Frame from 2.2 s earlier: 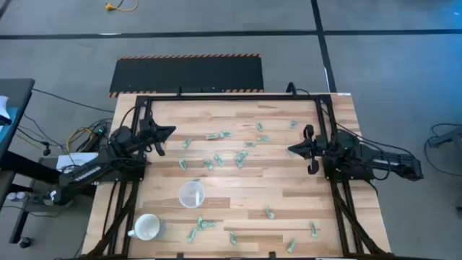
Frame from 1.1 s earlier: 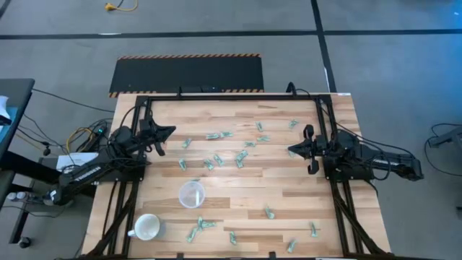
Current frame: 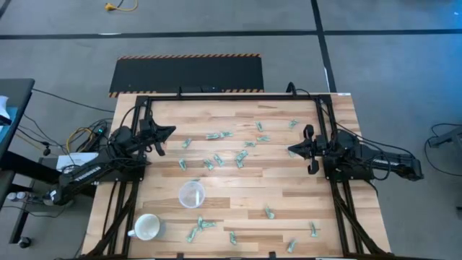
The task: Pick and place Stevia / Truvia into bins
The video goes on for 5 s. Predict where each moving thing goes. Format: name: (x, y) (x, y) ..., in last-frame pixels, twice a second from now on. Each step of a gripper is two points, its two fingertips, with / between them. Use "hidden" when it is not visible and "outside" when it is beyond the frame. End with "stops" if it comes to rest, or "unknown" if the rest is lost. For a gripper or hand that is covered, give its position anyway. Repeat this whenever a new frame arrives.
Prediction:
robot's left gripper: (176, 128)/(176, 128) (176, 128)/(176, 128) (176, 128)/(176, 128) (176, 128)/(176, 128) (176, 128)/(176, 128) (176, 128)/(176, 128) (176, 128)/(176, 128) (176, 127)/(176, 127) (171, 120)/(171, 120) (171, 124)/(171, 124) (172, 126)/(172, 126)
robot's right gripper: (288, 148)/(288, 148) (288, 148)/(288, 148) (288, 148)/(288, 148) (288, 148)/(288, 148) (288, 148)/(288, 148) (288, 148)/(288, 148) (288, 148)/(288, 148) (289, 148)/(289, 148) (300, 139)/(300, 139) (296, 131)/(296, 129) (248, 150)/(249, 146)

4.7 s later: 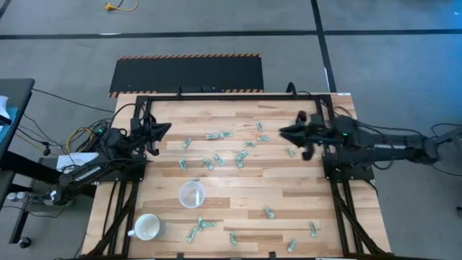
clear plastic cup: (192, 194) (192, 194) (192, 194) (192, 194) (192, 194) (193, 195) (196, 194) (209, 183) (233, 177) (244, 180) (243, 181)
robot's right gripper: (277, 135)/(276, 132) (232, 157)/(233, 153) (208, 176)/(209, 171) (202, 188)/(202, 183) (199, 186)/(199, 181) (199, 187)/(199, 182) (199, 183)/(199, 182) (204, 176)/(204, 175) (239, 161)/(239, 161) (243, 172)/(243, 171) (243, 171)/(244, 169)

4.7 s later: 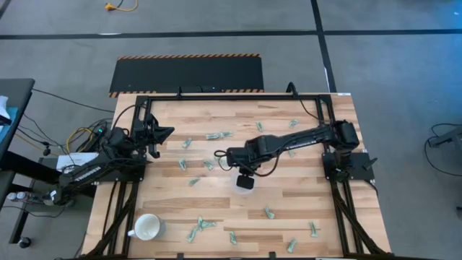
green sweetener packet: (291, 152) (291, 152) (291, 152) (291, 152) (291, 152) (291, 152) hidden hidden hidden (245, 181) (244, 182)
robot's right gripper: (243, 171)/(244, 169) (243, 171)/(244, 169) (265, 146)/(266, 144) (288, 147)/(290, 145) (287, 149)/(290, 147) (287, 155)/(293, 148) (287, 152)/(287, 152) (261, 155)/(261, 155) (247, 173)/(247, 172) (246, 172)/(247, 168) (264, 152)/(265, 149)

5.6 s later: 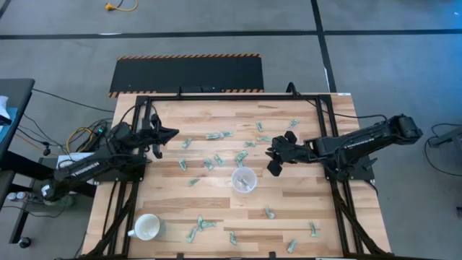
green sweetener packet: (212, 136) (212, 136) (212, 136) (212, 136) (212, 136) (213, 135) (215, 137) (228, 156) (237, 176) (238, 179) (240, 183)
robot's left gripper: (180, 130)/(180, 130) (202, 128)/(202, 128) (213, 136)/(213, 137) (211, 134)/(211, 141) (209, 135)/(210, 142) (209, 136)/(210, 139) (210, 134)/(210, 134) (228, 161)/(228, 161) (238, 176)/(238, 176) (239, 177)/(239, 178) (237, 171)/(235, 177)

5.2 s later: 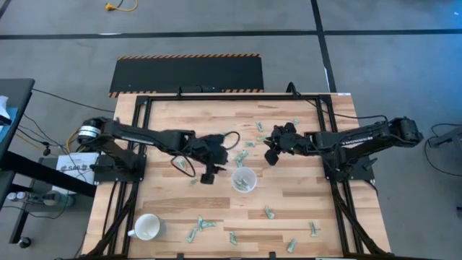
green sweetener packet: (263, 139) (263, 139) (263, 139) (263, 139) (263, 139) hidden (244, 161) (244, 171) (243, 181) stops
robot's left gripper: (227, 161)/(226, 168) (206, 145)/(206, 151) (201, 144)/(201, 150) (200, 144)/(200, 150) (199, 144)/(200, 150) (199, 145)/(199, 151) (189, 139)/(191, 144) (182, 132)/(186, 137) (181, 131)/(185, 136) (186, 135)/(190, 139) (186, 140)/(190, 144)
robot's right gripper: (264, 141)/(266, 139) (268, 139)/(269, 136) (265, 142)/(268, 134) (262, 141)/(265, 135) (262, 140)/(264, 136) (262, 141)/(262, 140) (254, 148)/(254, 148) (246, 170)/(246, 169) (244, 177)/(244, 174) (250, 170)/(251, 165) (256, 163)/(258, 159)

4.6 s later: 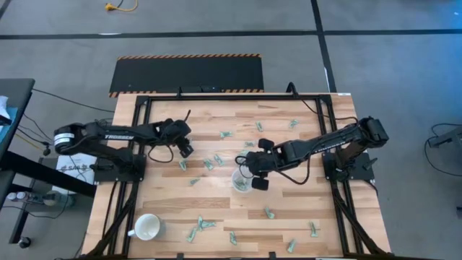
green sweetener packet: hidden hidden hidden hidden (223, 152) (234, 164) (240, 172) (242, 178) (243, 181) stops
robot's left gripper: (186, 136)/(190, 140) (186, 140)/(190, 145) (187, 142)/(189, 146) (195, 143)/(195, 143) (220, 149)/(220, 149) (234, 168)/(234, 168) (239, 174)/(239, 174) (240, 173)/(239, 177) (230, 165)/(229, 171) (198, 156)/(199, 161) (193, 171)/(193, 176)
robot's right gripper: (252, 168)/(253, 163) (256, 164)/(257, 159) (257, 159)/(258, 155) (261, 157)/(262, 154) (273, 146)/(274, 143) (283, 145)/(285, 142) stops

